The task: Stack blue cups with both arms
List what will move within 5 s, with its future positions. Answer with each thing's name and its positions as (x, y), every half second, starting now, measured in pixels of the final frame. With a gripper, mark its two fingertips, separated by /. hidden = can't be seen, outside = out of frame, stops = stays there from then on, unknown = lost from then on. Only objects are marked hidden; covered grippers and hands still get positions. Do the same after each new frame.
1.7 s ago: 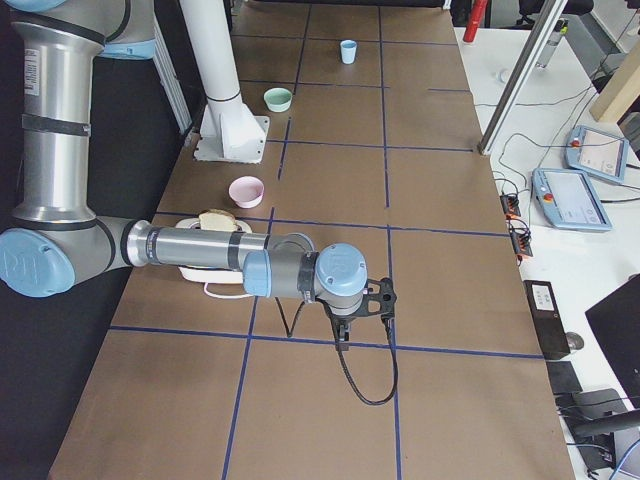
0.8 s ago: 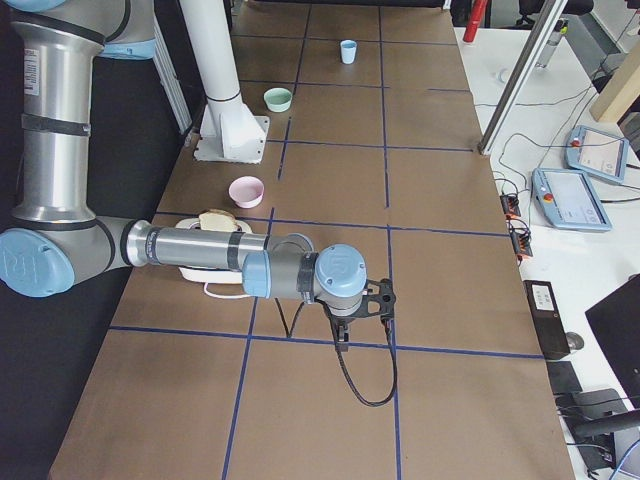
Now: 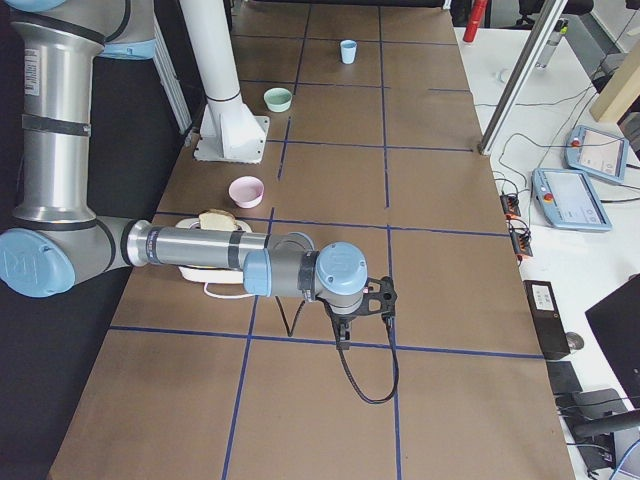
light blue cup: (348, 52) (348, 52) (348, 52) (348, 52) (348, 52) (348, 52) (350, 51) (355, 48) (359, 53) (353, 94) (349, 120)
robot's left gripper: outside/(360, 0) (357, 5)/(357, 13) (348, 27)/(349, 34) (345, 35)/(346, 43) (343, 40)/(343, 49) (343, 43)/(344, 52) (343, 49)/(343, 52) (345, 48)/(345, 48) (355, 48)/(355, 48) (344, 89)/(344, 89) (344, 122)/(344, 123)

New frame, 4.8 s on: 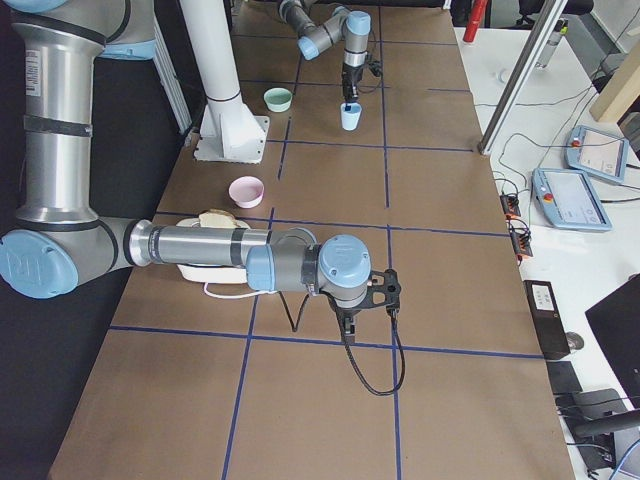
light blue cup: (350, 116) (347, 124) (344, 131) stops
robot's left gripper: (344, 111)/(344, 112) (341, 126)/(341, 126) (337, 129)/(337, 129) (336, 128)/(338, 132) (335, 123)/(340, 133) (336, 111)/(341, 120) (338, 65)/(343, 75) (341, 36)/(343, 46) (346, 22)/(346, 32) stops
robot's right gripper: (347, 296)/(348, 333) (347, 296)/(348, 333) (347, 297)/(348, 333) (347, 297)/(348, 333) (348, 296)/(349, 333) (357, 288)/(360, 325) (355, 279)/(357, 314) (352, 264)/(350, 295) (346, 266)/(343, 296) (346, 274)/(343, 302) (347, 276)/(345, 296)

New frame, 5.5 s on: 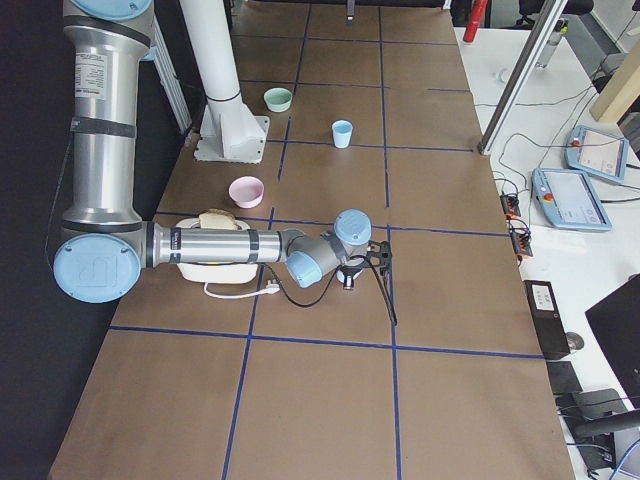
light blue cup: (347, 269) (362, 207) (363, 167) (355, 143) (347, 118) (343, 107) (343, 110) (342, 122) (342, 131) stops
robot's left gripper: (347, 19)/(347, 29) (355, 15)/(354, 26) (371, 2)/(367, 12) outside/(370, 6) outside/(370, 6) outside/(369, 6) stops
robot's right gripper: (348, 277)/(348, 278) (361, 223)/(361, 224) (365, 144)/(365, 145) (341, 116)/(341, 117) (340, 111)/(340, 111) (342, 113)/(342, 114) (342, 115)/(342, 116) (343, 110)/(342, 121) (344, 103)/(342, 121) (348, 101)/(345, 119) (359, 113)/(360, 131)

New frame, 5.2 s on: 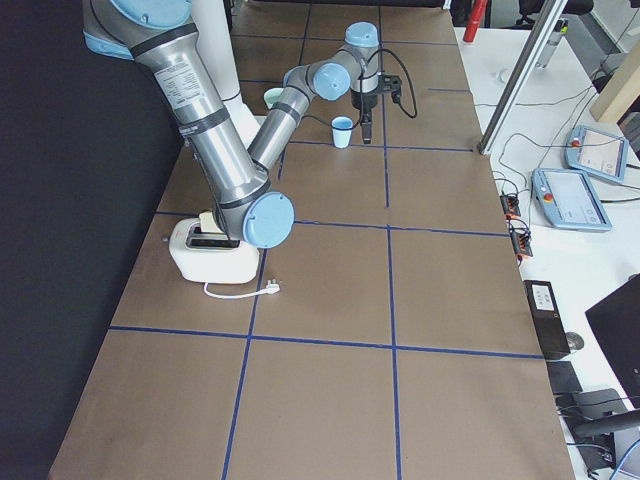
robot's left gripper: outside outside outside outside outside stops
robot's right gripper: (365, 124)/(366, 144) (368, 183)/(375, 207) (361, 248)/(367, 278) (365, 283)/(370, 316) (363, 296)/(365, 330) (360, 299)/(362, 335) (358, 304)/(358, 339) (356, 312)/(355, 348) stops

